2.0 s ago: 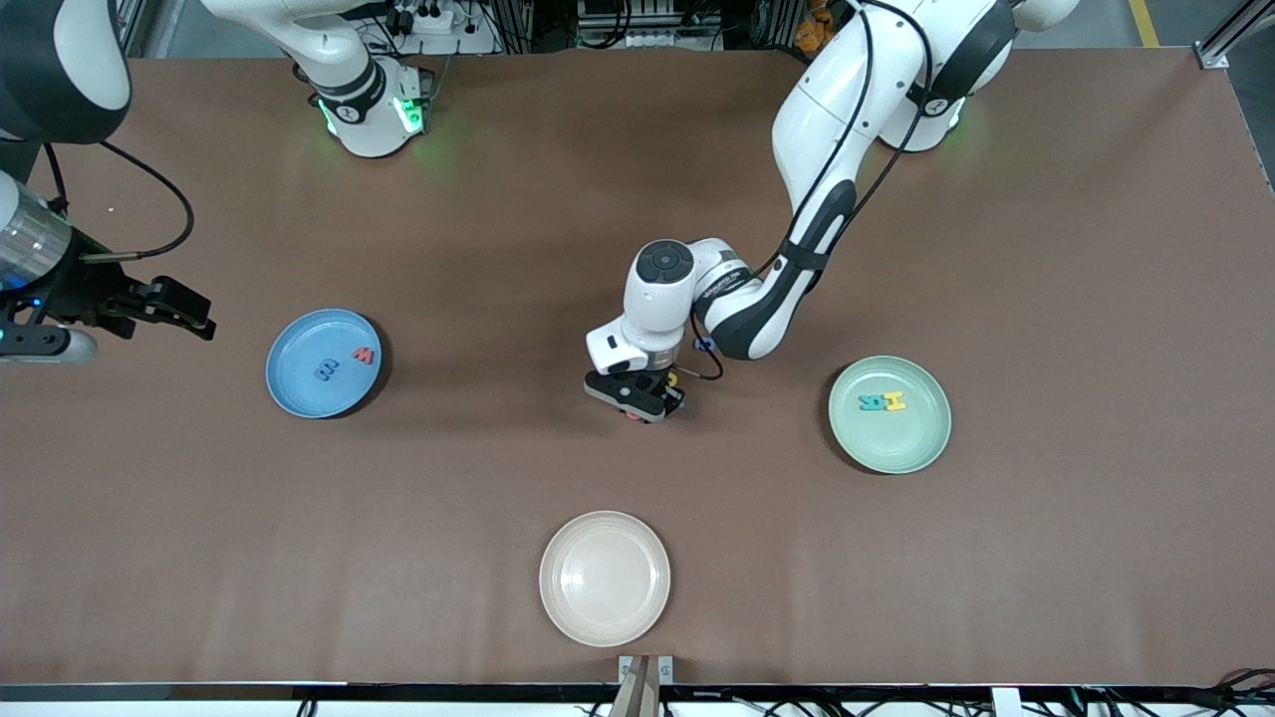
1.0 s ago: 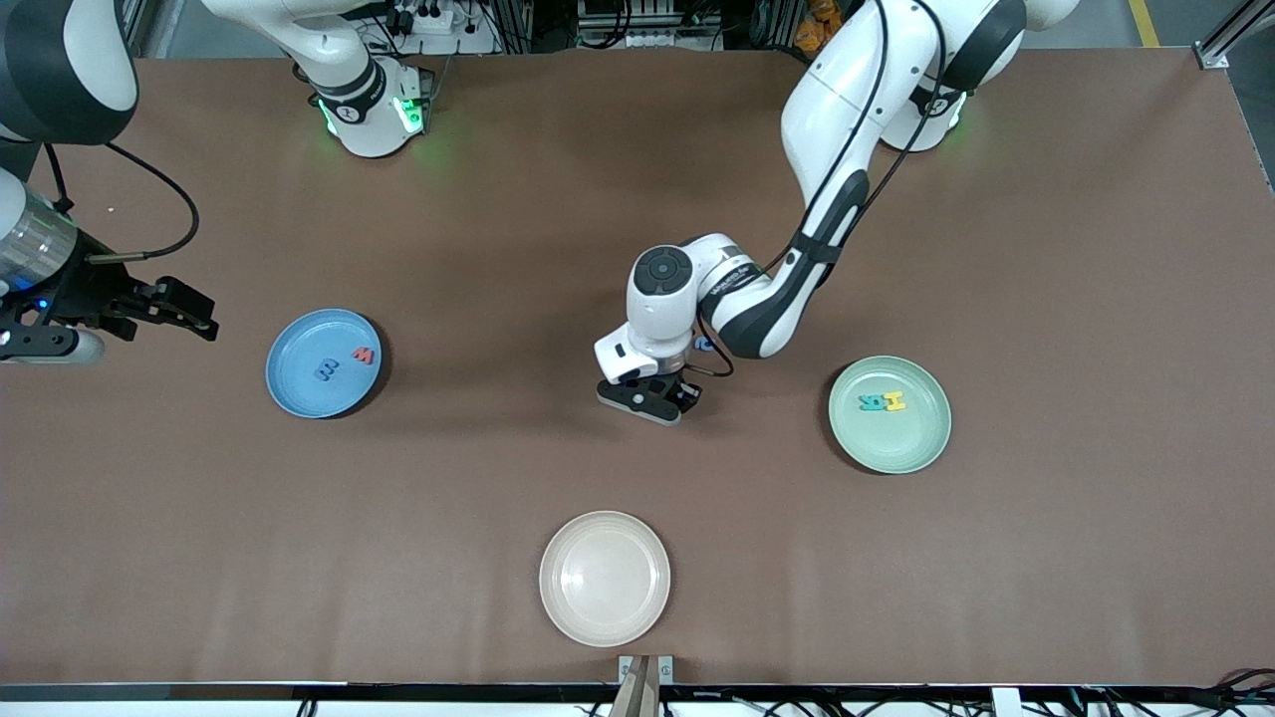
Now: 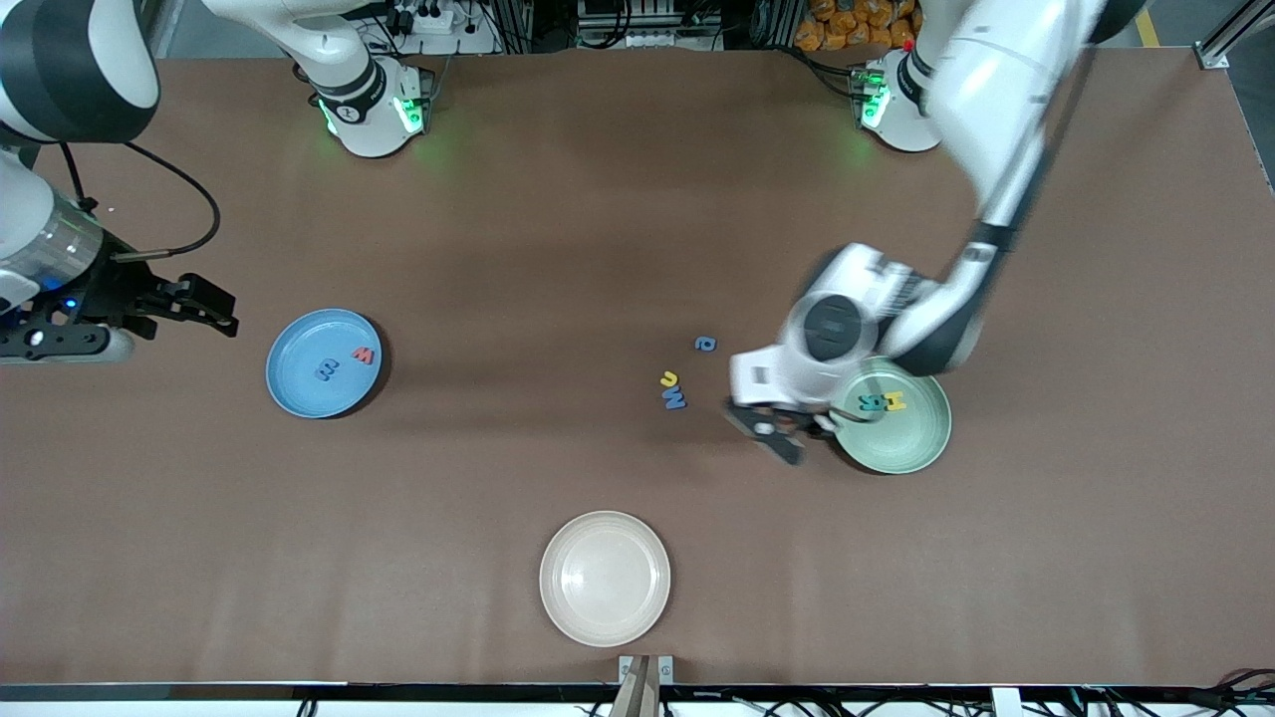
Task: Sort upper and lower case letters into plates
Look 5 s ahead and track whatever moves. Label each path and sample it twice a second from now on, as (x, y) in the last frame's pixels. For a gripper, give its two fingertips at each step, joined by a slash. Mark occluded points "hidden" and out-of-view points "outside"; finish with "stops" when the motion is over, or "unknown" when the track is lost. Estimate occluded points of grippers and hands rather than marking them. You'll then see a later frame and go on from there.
robot's left gripper: (778, 411)/(798, 427) (880, 391)/(898, 408) (887, 374)/(904, 391) (873, 362)/(911, 399) (873, 362)/(912, 399) (858, 362)/(898, 400) (781, 352)/(826, 383) (771, 350)/(817, 377) (802, 361)/(846, 394) stops
robot's right gripper: (157, 332)/(232, 329) (224, 331)/(298, 321) (340, 325)/(411, 314) (407, 349)/(475, 335) (456, 356)/(522, 341) (502, 377)/(564, 362) (578, 378)/(635, 371) (612, 362)/(667, 362) (635, 369)/(686, 370) (640, 375)/(684, 376) (640, 375)/(676, 375)

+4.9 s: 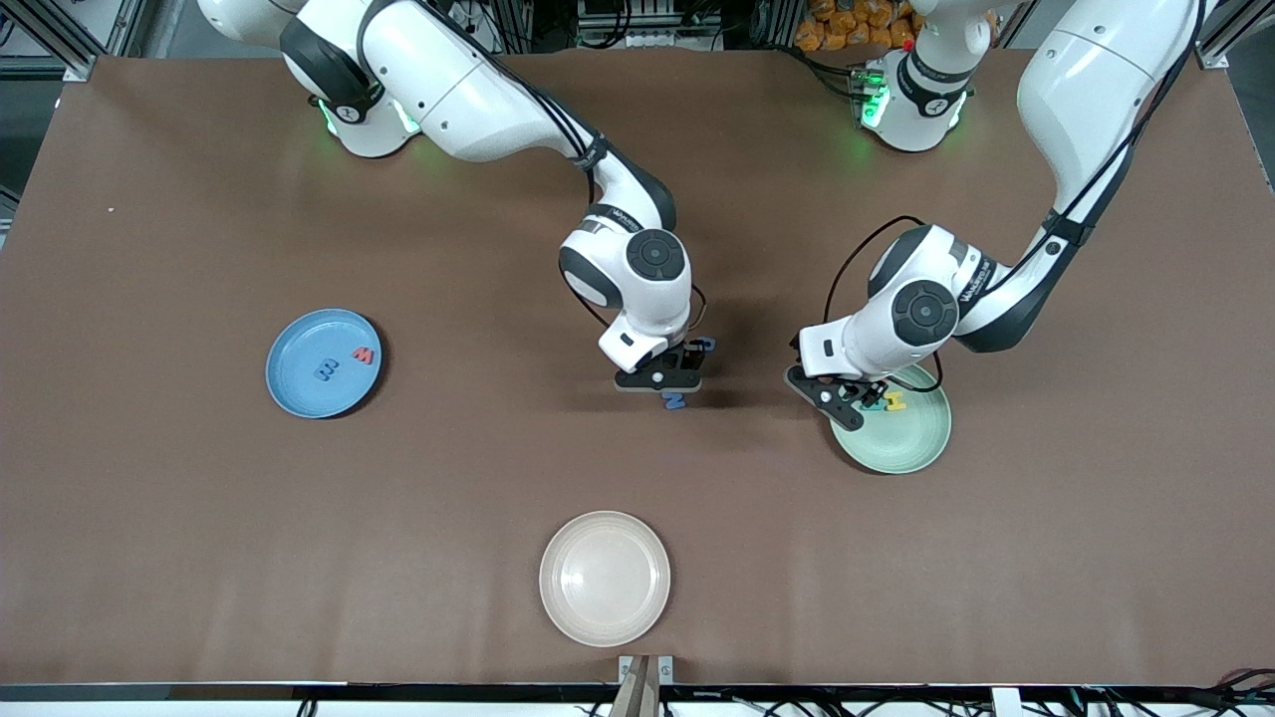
robot's left gripper: (802, 360)/(845, 394) (802, 360)/(845, 394) (802, 360)/(845, 394) (802, 360)/(845, 394) (802, 360)/(845, 394) (793, 358)/(837, 389) (778, 353)/(824, 382) (757, 361)/(802, 393) (727, 381)/(771, 414) (679, 383)/(721, 412) (674, 388)/(718, 414)
robot's right gripper: (640, 375)/(676, 375) (643, 376)/(678, 376) (647, 378)/(682, 378) (652, 378)/(683, 378) (658, 380)/(679, 380) (660, 381)/(676, 380) (661, 383)/(677, 383) (644, 375)/(661, 376) (544, 345)/(562, 348) (409, 326)/(427, 330) (334, 335)/(351, 337)

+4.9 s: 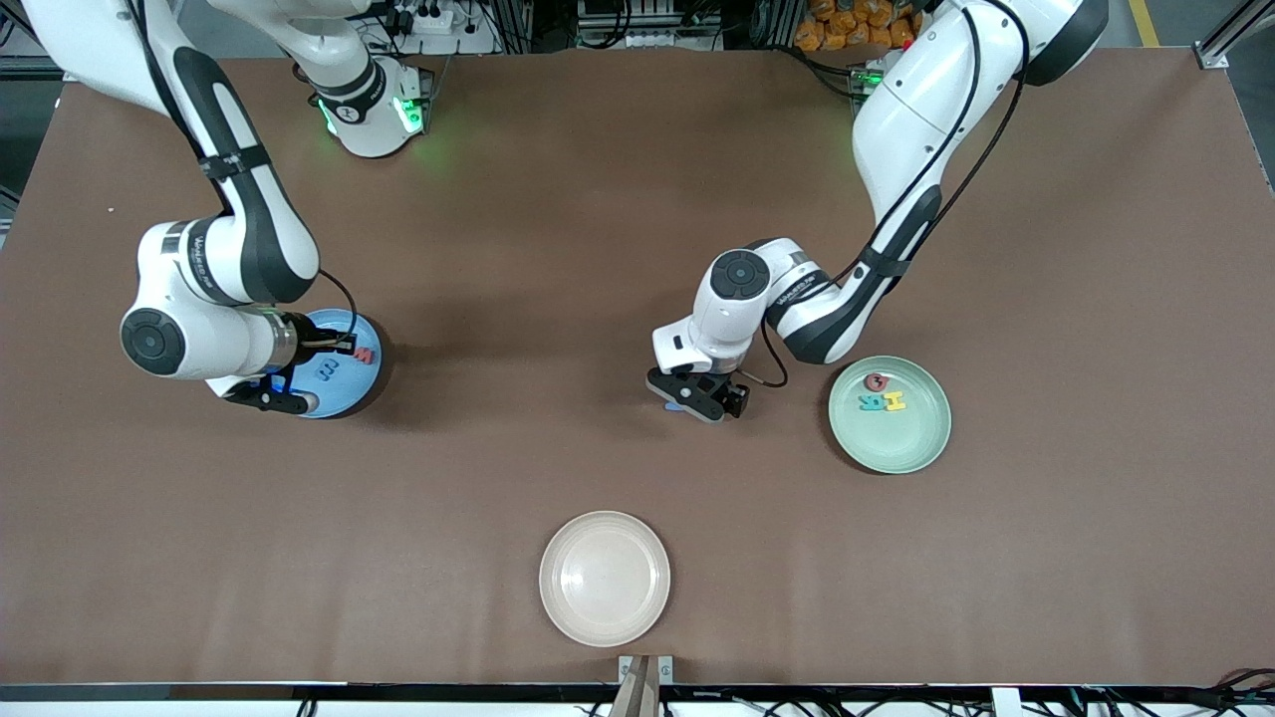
robot's left gripper: (673, 388)/(717, 414) (667, 382)/(710, 409) (670, 380)/(708, 411) (670, 385)/(704, 419) (666, 408)/(708, 440) (678, 412)/(721, 440) (674, 409)/(717, 437) (650, 390)/(692, 420) stops
robot's right gripper: (335, 336)/(352, 339) (318, 337)/(335, 339) (279, 336)/(328, 338) (260, 327)/(322, 324) (213, 311)/(286, 308) (181, 289)/(257, 288) (179, 287)/(256, 287) (172, 288)/(249, 288) (162, 288)/(240, 290) stops

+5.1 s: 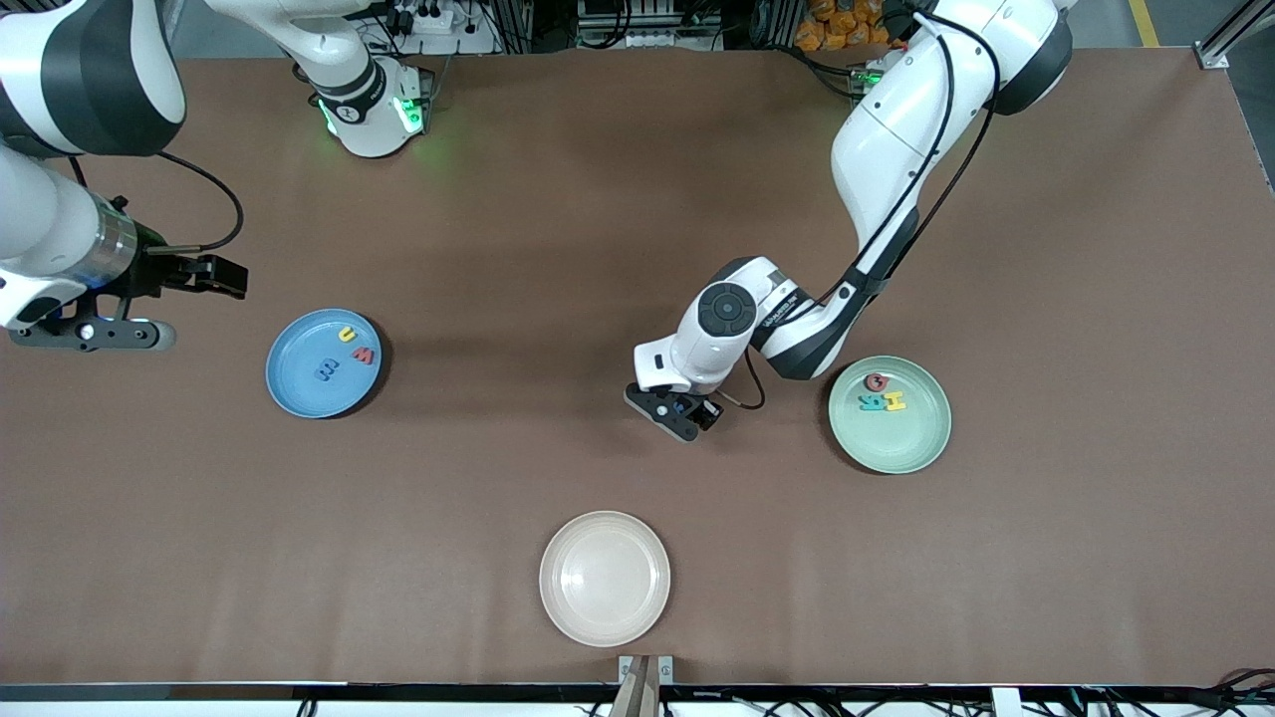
robot's left gripper: (658, 402)/(683, 420) (661, 405)/(680, 419) (703, 407)/(721, 421) (781, 412)/(800, 427) (863, 420)/(882, 437) (913, 407)/(933, 421) (910, 398)/(942, 421) (906, 397)/(952, 430) (909, 417)/(962, 446) (918, 437)/(985, 452) (953, 406)/(1031, 417)
robot's right gripper: (162, 289)/(239, 291) (163, 289)/(240, 291) (164, 289)/(240, 291) (183, 289)/(258, 289) (317, 284)/(389, 273) (542, 281)/(605, 280) (646, 280)/(700, 287) (685, 308)/(729, 316) (684, 333)/(726, 341) (683, 342)/(722, 350) (687, 344)/(723, 351)

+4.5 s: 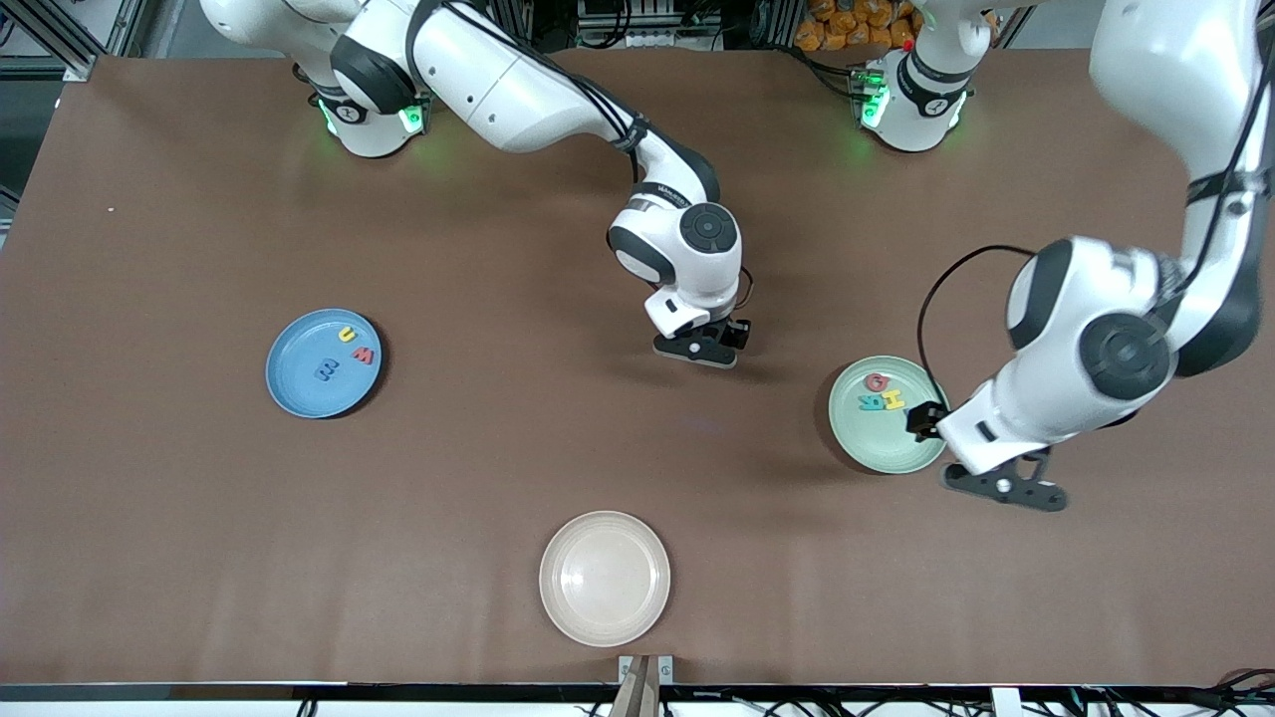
robot's left gripper: (922, 438)/(990, 453) (957, 401)/(1036, 412) (977, 381)/(1060, 390) (973, 385)/(1055, 384) (984, 387)/(1064, 385) (983, 386)/(1064, 386) (993, 386)/(1073, 384) (1003, 372)/(1083, 374) (1053, 370)/(1135, 373) (1057, 354)/(1141, 360) (1056, 334)/(1140, 338)
robot's right gripper: (684, 343)/(722, 350) (688, 344)/(723, 350) (695, 347)/(714, 350) (680, 356)/(700, 359) (568, 393)/(590, 402) (363, 392)/(384, 400) (293, 379)/(313, 384) (269, 366)/(311, 375) (181, 350)/(246, 360) (85, 341)/(162, 349) (54, 315)/(134, 321)

